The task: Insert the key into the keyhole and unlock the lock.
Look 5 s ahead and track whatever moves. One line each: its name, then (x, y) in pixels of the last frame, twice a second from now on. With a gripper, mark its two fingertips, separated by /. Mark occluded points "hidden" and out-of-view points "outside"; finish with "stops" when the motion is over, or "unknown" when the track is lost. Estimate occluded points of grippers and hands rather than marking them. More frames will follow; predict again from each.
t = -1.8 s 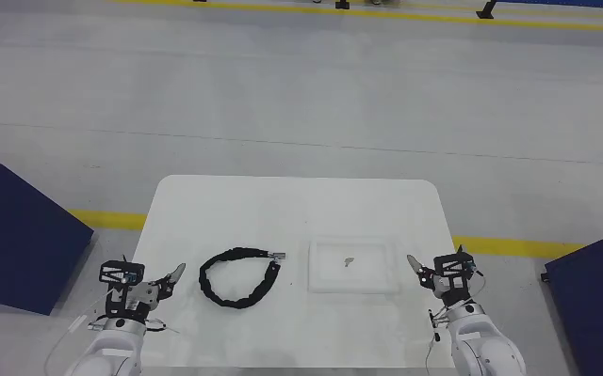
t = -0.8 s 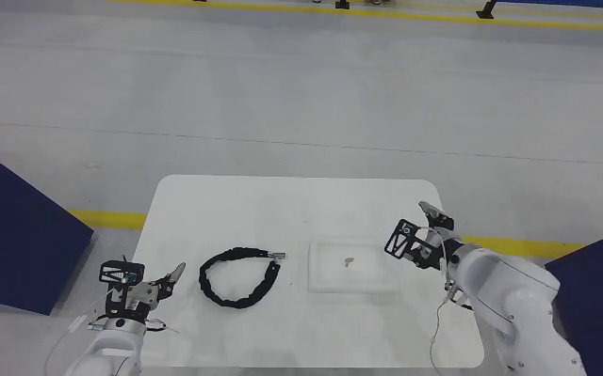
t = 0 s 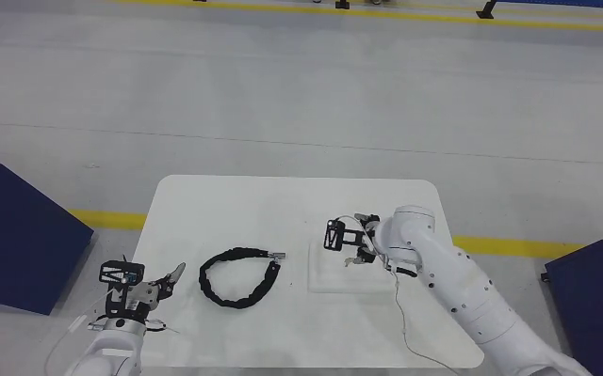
small silver key: (349, 261) (349, 261) (349, 261) (348, 261) (348, 262) (348, 262) (348, 261) (357, 266) (370, 275) (384, 284) (393, 292)
robot's right gripper: (356, 266)/(363, 214) (358, 278)/(358, 230) (352, 276)/(353, 251) (348, 272)/(349, 249) (346, 271)/(347, 255) (346, 265)/(346, 264) (346, 262)/(346, 262) (349, 259)/(349, 258) (368, 265)/(368, 264) (388, 283)/(388, 283) (397, 292)/(397, 292)

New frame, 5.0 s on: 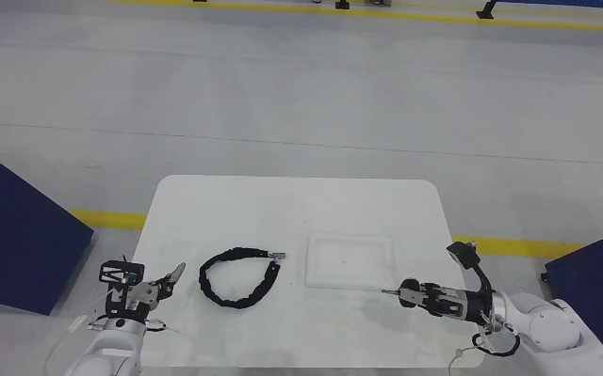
robot's left gripper: (126, 255)/(187, 264) (125, 255)/(187, 264) (142, 221)/(199, 251) (195, 189)/(233, 233) (232, 204)/(252, 249) (242, 217)/(256, 260) (246, 227)/(257, 270) (246, 230)/(256, 273) (251, 244)/(255, 261) (253, 246)/(256, 260) (253, 252)/(255, 262)

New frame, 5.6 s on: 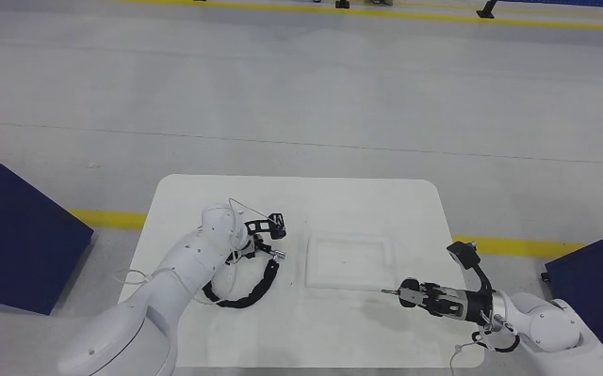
black chain lock: (242, 275) (242, 271) (241, 266) (248, 264) (252, 264) (262, 266) (272, 288) (278, 300) (282, 304) (284, 308) (286, 309)
robot's left gripper: (258, 245)/(258, 247) (266, 229)/(266, 231) (260, 228)/(261, 230) (263, 229)/(264, 231) (266, 233)/(266, 235) (273, 241)/(274, 242) (282, 267)/(284, 269) (286, 281)/(289, 283) (287, 282)/(290, 285) (285, 282)/(288, 284) (281, 277)/(283, 279)

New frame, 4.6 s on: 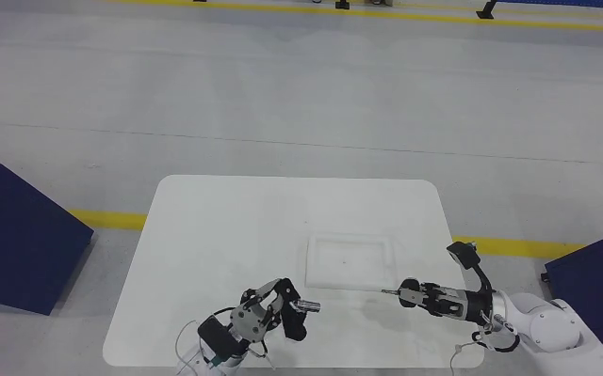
small silver key: (393, 292) (393, 292) (393, 292) (393, 292) (393, 292) (393, 292) (393, 292) (393, 292) (393, 292) (370, 296) (336, 294)
black chain lock: (285, 308) (286, 310) (288, 311) (290, 308) (291, 303) (293, 304) (290, 304) (288, 300) stops
robot's left gripper: (284, 280)/(286, 282) (281, 277)/(284, 280) (290, 284)/(292, 287) (291, 282)/(293, 284) (286, 272)/(288, 273) (294, 276)/(295, 278) (292, 277)/(292, 278) (291, 271)/(292, 272) (285, 267)/(286, 268) stops
robot's right gripper: (397, 292)/(397, 291) (397, 292)/(397, 291) (397, 292)/(397, 291) (397, 292)/(397, 291) (397, 292)/(397, 291) (397, 292)/(397, 291) (397, 292)/(397, 291) (397, 292)/(397, 291) (397, 292)/(397, 291) (377, 295)/(377, 295) (335, 293)/(335, 293)

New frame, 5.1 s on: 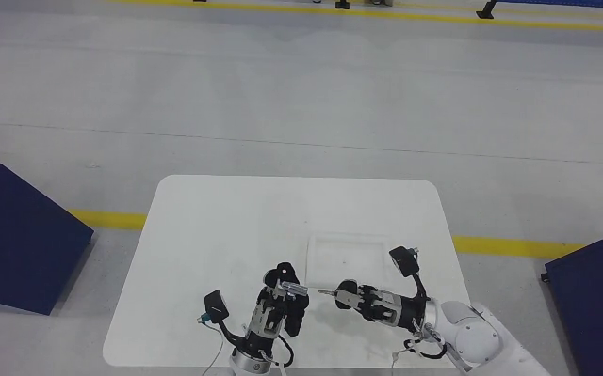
small silver key: (330, 293) (328, 290) (329, 297) (329, 300) (325, 301) (320, 299) stops
robot's right gripper: (334, 293)/(334, 292) (332, 288)/(332, 288) (335, 298)/(335, 297) (333, 298)/(333, 298) (331, 302)/(330, 302) (326, 298)/(326, 298) (321, 296)/(321, 296) (319, 298)/(319, 298) (321, 297)/(321, 297) (322, 299)/(322, 299) (325, 299)/(325, 298)

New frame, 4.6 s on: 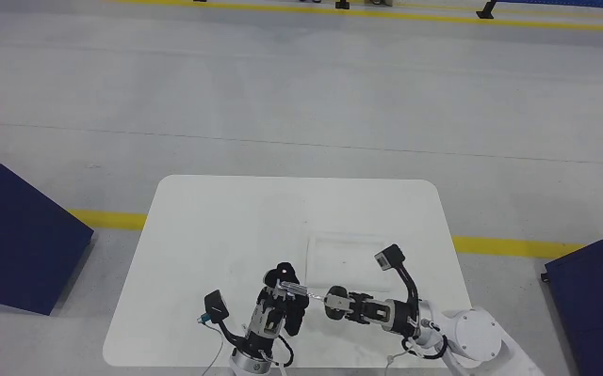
small silver key: (319, 299) (318, 297) (318, 295) (314, 295) (309, 295) (307, 294) (306, 295) (304, 295) (308, 295) (317, 297) (318, 299)
robot's right gripper: (323, 298)/(323, 298) (325, 298)/(325, 298) (322, 295)/(321, 295) (319, 295)/(319, 295) (313, 294)/(313, 294) (309, 294)/(309, 294) (308, 295)/(308, 295) (306, 296)/(306, 296) (316, 293)/(309, 295) (330, 296)/(326, 296) (324, 299)/(324, 299)

